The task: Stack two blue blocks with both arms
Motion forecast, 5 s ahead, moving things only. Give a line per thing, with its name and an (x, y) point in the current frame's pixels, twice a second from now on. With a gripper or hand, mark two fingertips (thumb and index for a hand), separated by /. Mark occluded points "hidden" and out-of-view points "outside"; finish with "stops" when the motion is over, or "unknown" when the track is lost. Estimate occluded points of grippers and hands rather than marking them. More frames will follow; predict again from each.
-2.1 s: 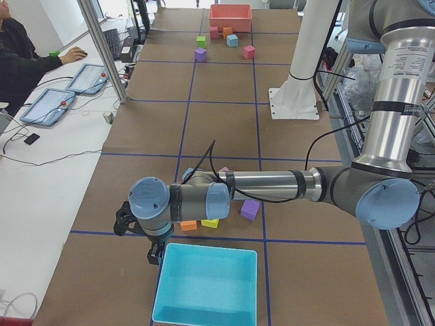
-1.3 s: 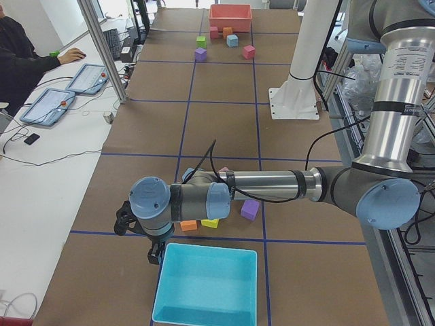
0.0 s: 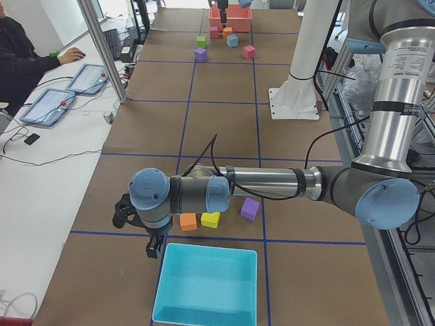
light blue block: (232, 41) (232, 41) (232, 41) (232, 41) (232, 41) (232, 41) (232, 41) (232, 41) (230, 42) (227, 42) (222, 54)
robot's right gripper: (224, 28)/(222, 23) (230, 36)/(227, 31) (233, 39)/(230, 33) (235, 39)/(230, 33) (235, 40)/(230, 34) (234, 41)/(229, 35) (234, 42)/(229, 37) (233, 43)/(230, 38) (233, 43)/(230, 39) (227, 42)/(225, 40) (208, 44)/(206, 40)

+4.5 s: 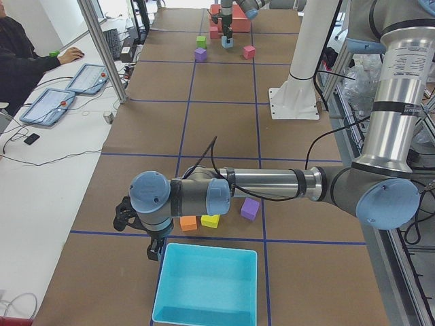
light blue block: (227, 42) (221, 55) (216, 68) (210, 81) (211, 94) (213, 98) stops
robot's left gripper: (159, 252)/(168, 224) (159, 252)/(168, 223) (159, 251)/(168, 223) (159, 252)/(168, 223) (159, 251)/(168, 223) (160, 252)/(168, 223) (160, 252)/(168, 224) (160, 252)/(168, 224) (159, 250)/(167, 222) (151, 225)/(158, 199) (151, 181)/(162, 162)
robot's right gripper: (226, 42)/(223, 39) (207, 45)/(205, 41) (208, 67)/(207, 63) (208, 88)/(208, 83) (210, 98)/(210, 92) (212, 100)/(212, 94) (212, 100)/(213, 94) (211, 100)/(212, 91) (196, 74)/(196, 66) (187, 34)/(186, 27) (191, 7)/(190, 1)

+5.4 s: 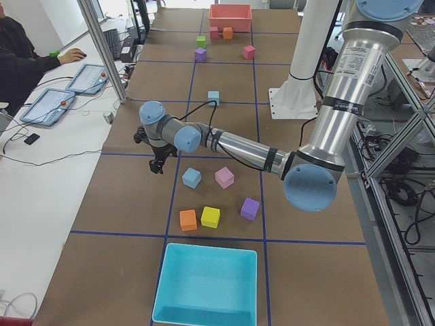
light blue block: (192, 178) (192, 178) (192, 178) (192, 178) (192, 178) (192, 178) (192, 178) (192, 178) (191, 179) (191, 180) (194, 167)
robot's left gripper: (161, 173)/(174, 158) (167, 174)/(180, 160) (170, 175)/(182, 161) (173, 178)/(183, 163) (177, 178)/(186, 163) (183, 180)/(193, 166) (183, 183)/(194, 169) (182, 184)/(193, 170) (183, 185)/(193, 172) (185, 184)/(192, 174) (183, 173)/(189, 163)
robot's right gripper: (194, 0)/outside outside outside stops

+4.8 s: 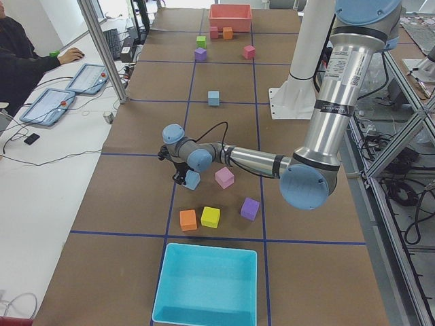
light blue block: (191, 180) (201, 143) (210, 106) (214, 90) (217, 81) (214, 84) (212, 86) stops
person's hand: (74, 50)/(84, 54) (74, 50)/(84, 54) (74, 50)/(84, 54) (75, 50)/(84, 54) (75, 50)/(86, 54) (76, 50)/(86, 53) (60, 61)/(68, 64) (33, 79)/(40, 82) (17, 83)/(21, 87) (6, 79)/(9, 83) outside
robot's left gripper: (184, 181)/(192, 171) (181, 148)/(185, 137) (203, 110)/(204, 100) (217, 92)/(217, 83) (214, 87)/(214, 79) (209, 90)/(211, 82) (208, 92)/(209, 84) stops

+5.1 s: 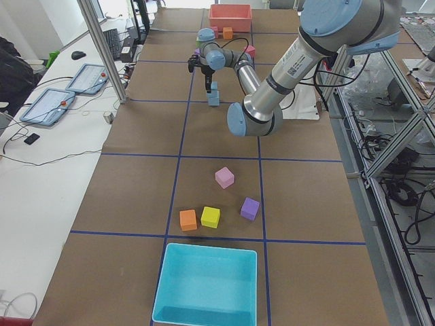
robot's left gripper: (209, 93)/(210, 86) (209, 94)/(210, 87) (210, 94)/(211, 87) (212, 94)/(213, 87) (212, 95)/(213, 85) (203, 91)/(206, 80) (182, 115)/(189, 100) (172, 177)/(182, 158) (170, 223)/(179, 199) (167, 237)/(177, 212) (166, 237)/(176, 213)

